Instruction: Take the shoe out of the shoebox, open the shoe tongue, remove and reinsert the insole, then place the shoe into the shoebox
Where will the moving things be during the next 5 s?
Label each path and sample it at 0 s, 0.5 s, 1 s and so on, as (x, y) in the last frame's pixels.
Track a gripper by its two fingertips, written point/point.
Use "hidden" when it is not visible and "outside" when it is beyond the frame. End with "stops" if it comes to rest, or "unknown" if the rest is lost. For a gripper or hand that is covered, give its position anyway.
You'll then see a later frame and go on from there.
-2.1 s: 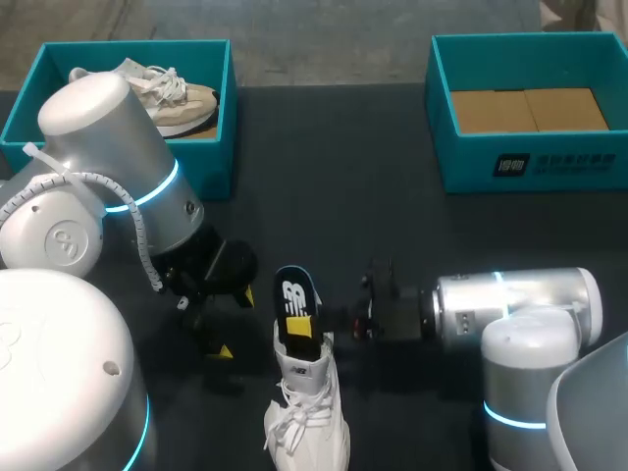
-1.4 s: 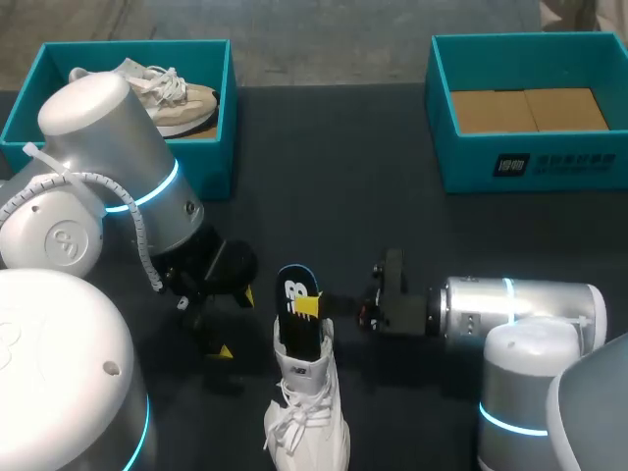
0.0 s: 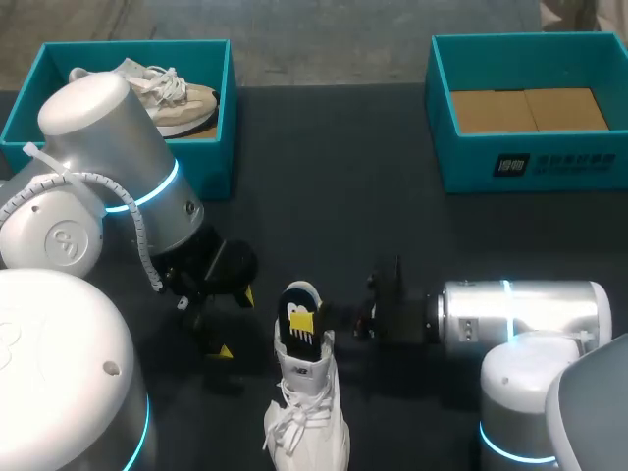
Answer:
black insole with white logo: (303, 363) (303, 363) (304, 367) (305, 371) (305, 374) stops
robot's left gripper: (246, 309)/(227, 355) (246, 309)/(227, 355) (246, 309)/(227, 355) (246, 309)/(227, 355) (246, 309)/(227, 355) (246, 309)/(227, 355) (246, 309)/(227, 355) (246, 309)/(227, 355) (246, 309)/(227, 355) (245, 304)/(223, 349) (219, 277)/(186, 318)
robot's right gripper: (291, 321)/(296, 316) (299, 306)/(300, 306) (298, 324)/(299, 324) (294, 320)/(300, 316) (300, 309)/(304, 307) (304, 324)/(304, 324) (295, 311)/(309, 303) (312, 299)/(328, 290) (343, 289)/(343, 289) stops

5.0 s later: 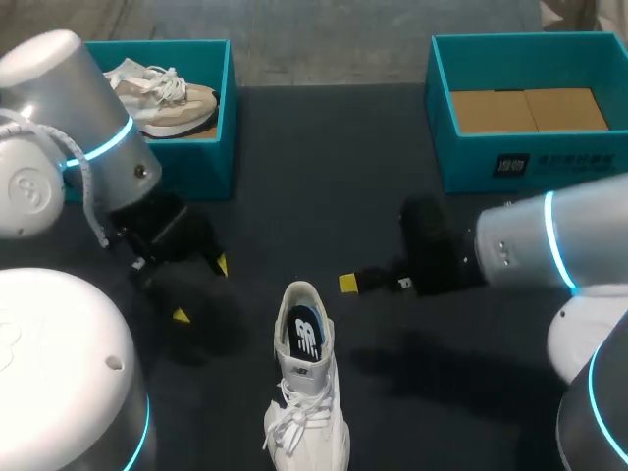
robot's left gripper: (219, 277)/(186, 318) (193, 250)/(155, 292) (177, 234)/(131, 271) (155, 205)/(104, 233) (156, 204)/(105, 232) stops
robot's right gripper: (342, 285)/(342, 285) (329, 285)/(329, 285) (312, 284)/(312, 284) (291, 301)/(291, 301) (279, 307)/(279, 307) (299, 318)/(299, 318) (304, 316)/(304, 316) (308, 312)/(308, 312) (307, 316)/(307, 316) (298, 320)/(298, 320) (314, 323)/(314, 323)

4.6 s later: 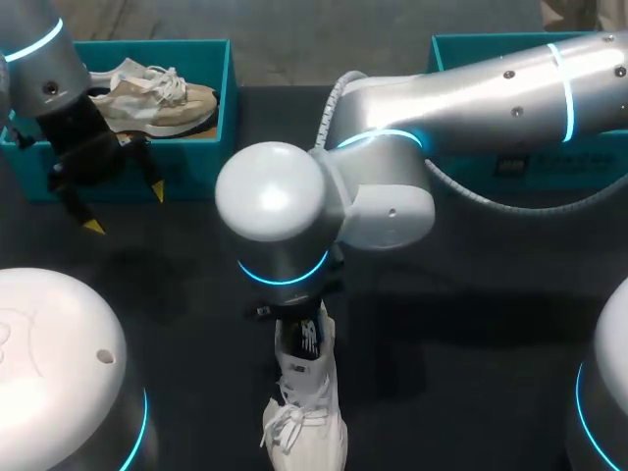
robot's right gripper: (298, 321)/(298, 321) (318, 324)/(318, 324) (317, 330)/(317, 330) (312, 333)/(312, 333) (321, 332)/(321, 332) (312, 336)/(312, 336) (318, 327)/(318, 327) (314, 328)/(314, 328) (303, 325)/(303, 325) (315, 317)/(315, 317) (313, 327)/(313, 327)

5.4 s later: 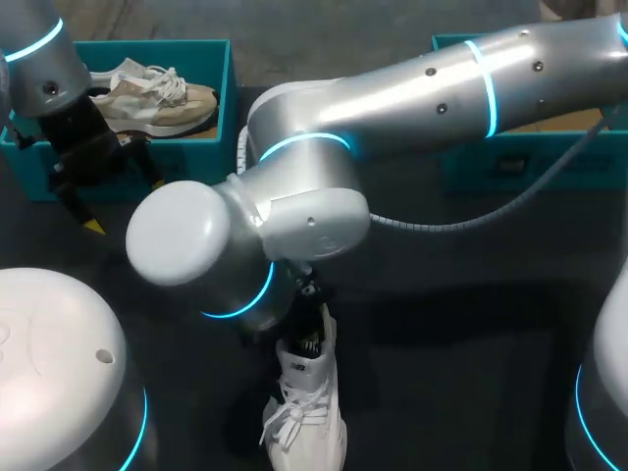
robot's right gripper: (311, 335)/(311, 335) (321, 350)/(321, 350) (313, 348)/(313, 348) (322, 332)/(322, 332) (316, 333)/(316, 333) (299, 338)/(299, 338) (309, 335)/(309, 335) (315, 326)/(315, 326) (311, 332)/(311, 332) (309, 341)/(312, 341) (293, 347)/(321, 345)

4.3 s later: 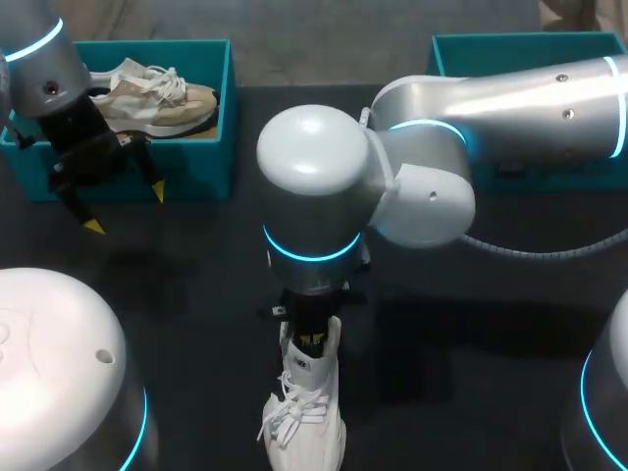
robot's right gripper: (309, 338)/(309, 338) (301, 344)/(320, 343) (278, 355)/(326, 350) (266, 361)/(324, 351) (270, 358)/(329, 345) (281, 375)/(341, 356) (279, 387)/(322, 371) (291, 387)/(313, 378) (295, 366)/(315, 360) (295, 357)/(315, 352) (292, 344)/(312, 340)

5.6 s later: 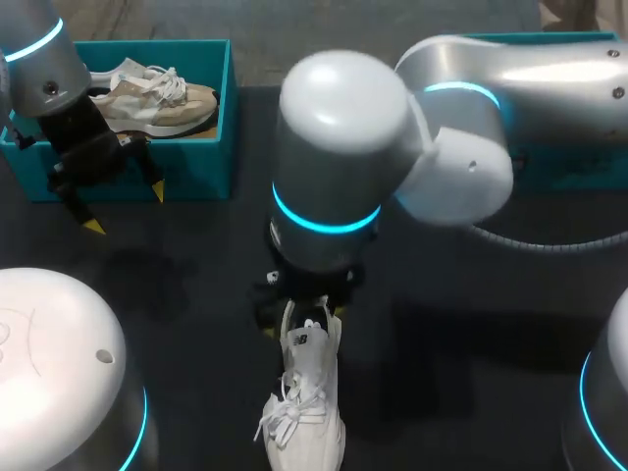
white sneaker: (305, 384) (305, 384) (305, 384) (305, 384) (305, 384) (305, 384) (307, 383) (308, 383) (313, 374) (330, 329) (346, 293)
black insole with white logo: (307, 379) (307, 379) (307, 379) (307, 379) (307, 379) (307, 379) (308, 378) (309, 377) (312, 367) (329, 323) (345, 289)
robot's right gripper: (274, 329)/(324, 315) (279, 333)/(322, 295) (299, 318)/(318, 271) (299, 308)/(310, 258) (311, 307)/(320, 261) (312, 306)/(319, 271) (314, 312)/(320, 282) (315, 310)/(318, 288) (314, 303)/(315, 297) (331, 244)/(332, 238) (339, 201)/(339, 194)

